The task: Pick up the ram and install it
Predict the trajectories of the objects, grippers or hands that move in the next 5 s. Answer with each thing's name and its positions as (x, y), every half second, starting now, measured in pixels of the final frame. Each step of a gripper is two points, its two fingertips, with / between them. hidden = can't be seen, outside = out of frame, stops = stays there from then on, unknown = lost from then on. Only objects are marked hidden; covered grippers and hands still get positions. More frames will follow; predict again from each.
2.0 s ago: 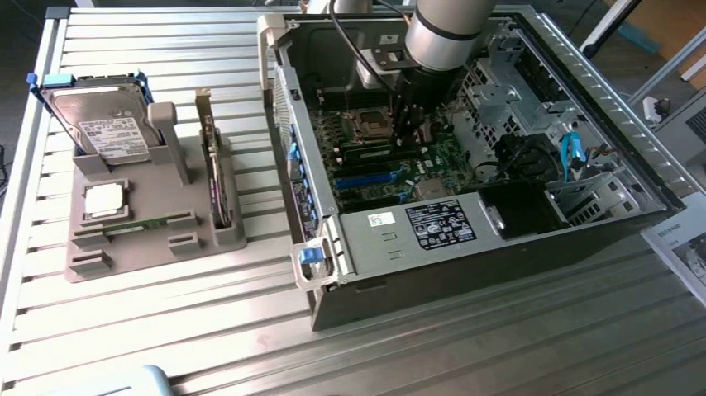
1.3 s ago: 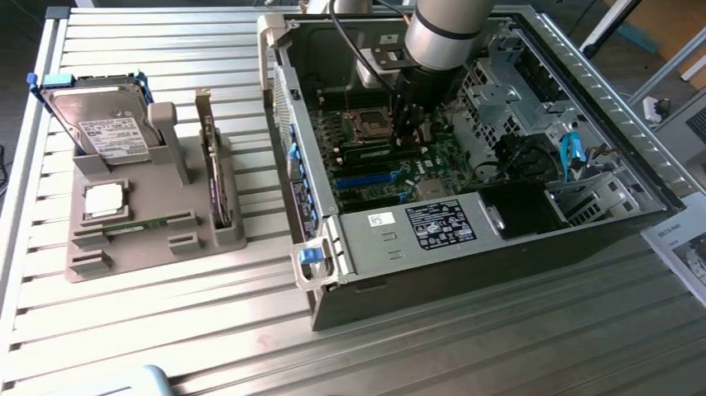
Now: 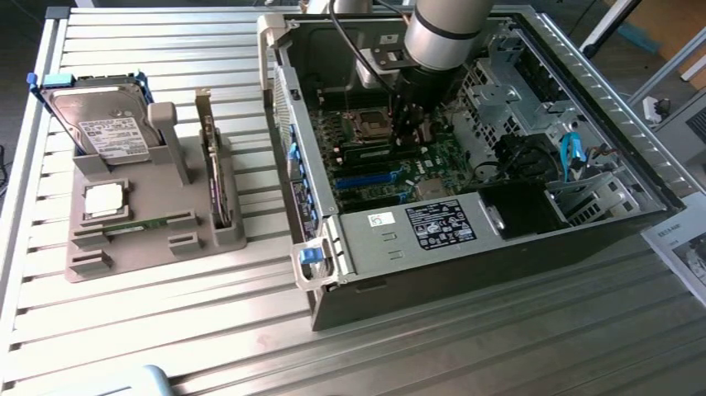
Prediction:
gripper: (388, 218)/(388, 219) (388, 219)/(388, 220) (388, 217)/(388, 222) (387, 215)/(388, 224) (388, 209)/(390, 218) (391, 200)/(391, 201) (413, 199)/(413, 200) (433, 200)/(433, 201) (434, 200)/(434, 201) (432, 202)/(433, 202) (427, 207)/(427, 207)

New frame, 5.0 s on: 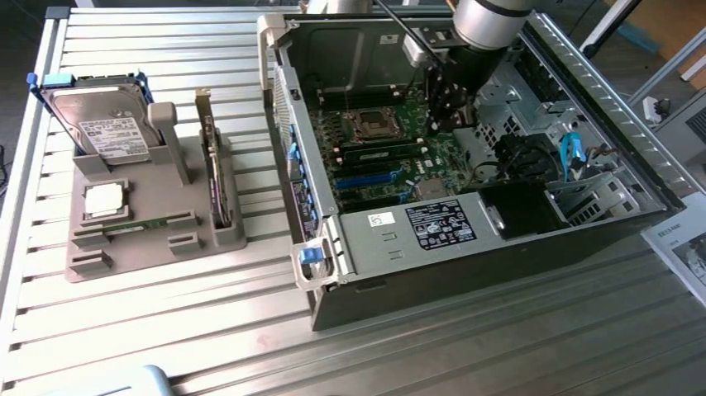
gripper: (427, 207)/(427, 207) (424, 211)/(424, 212) (421, 218)/(421, 219) (422, 214)/(422, 215) (420, 210)/(420, 211) (406, 210)/(406, 211) (386, 210)/(386, 211) (382, 211)/(382, 212) (381, 214)/(381, 214) stops

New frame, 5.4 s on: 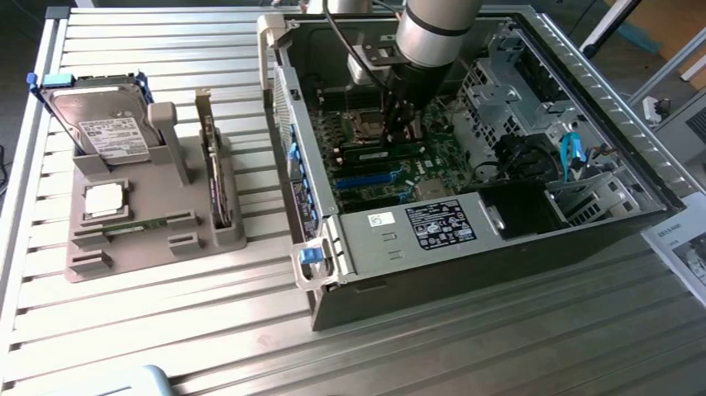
gripper: (380, 218)/(380, 219) (381, 212)/(381, 212) (382, 208)/(382, 209) (368, 208)/(368, 209) (364, 213)/(364, 213) (364, 217)/(364, 218) (364, 217)/(364, 217) (364, 213)/(364, 214) (366, 199)/(366, 200) stops

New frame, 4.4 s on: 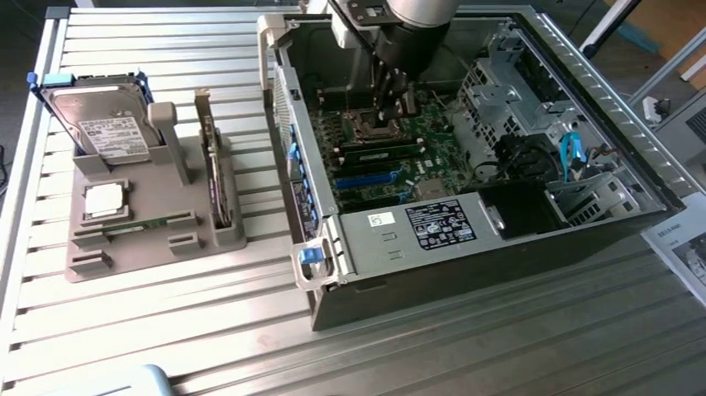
gripper: (367, 191)/(367, 192) (367, 195)/(367, 196) (367, 202)/(367, 203) (369, 209)/(369, 210) (368, 214)/(368, 214) (367, 214)/(367, 215) (367, 216)/(367, 216) stops

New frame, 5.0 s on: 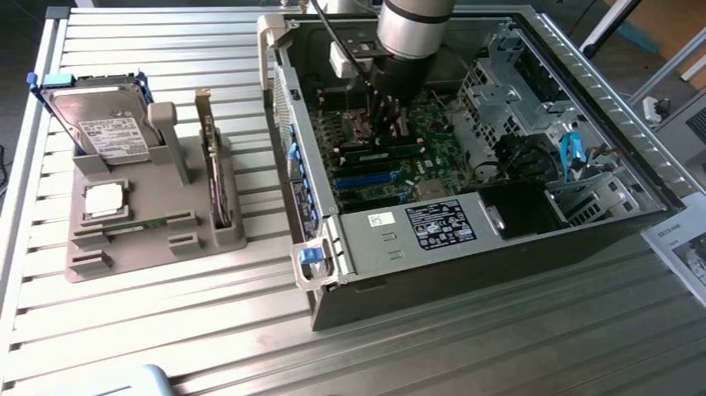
gripper: (367, 220)/(367, 221) (370, 197)/(370, 198) (370, 187)/(370, 188) stops

